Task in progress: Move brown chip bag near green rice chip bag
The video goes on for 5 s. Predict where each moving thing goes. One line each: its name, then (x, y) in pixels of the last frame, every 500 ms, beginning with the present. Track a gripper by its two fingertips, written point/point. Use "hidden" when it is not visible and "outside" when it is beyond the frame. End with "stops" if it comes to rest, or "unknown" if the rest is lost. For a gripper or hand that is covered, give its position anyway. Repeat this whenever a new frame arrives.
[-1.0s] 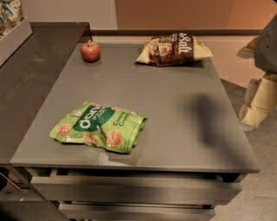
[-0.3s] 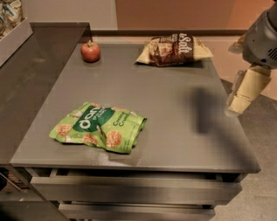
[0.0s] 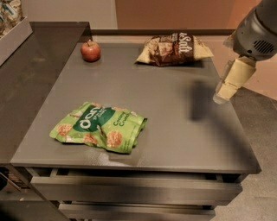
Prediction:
brown chip bag: (174, 50) (174, 50) (174, 50) (174, 50) (174, 50) (167, 50) (165, 50) (167, 53) (169, 57) (162, 66) (152, 77)
robot gripper: (218, 100)/(225, 43) (203, 83)/(217, 40) (193, 74)/(208, 39) (186, 70)/(198, 40) (179, 68)/(190, 41) (179, 62)/(185, 46) (180, 57)/(184, 50) (184, 54)/(186, 48) (187, 52)/(189, 46) (180, 58)/(182, 52) (171, 68)/(173, 60)

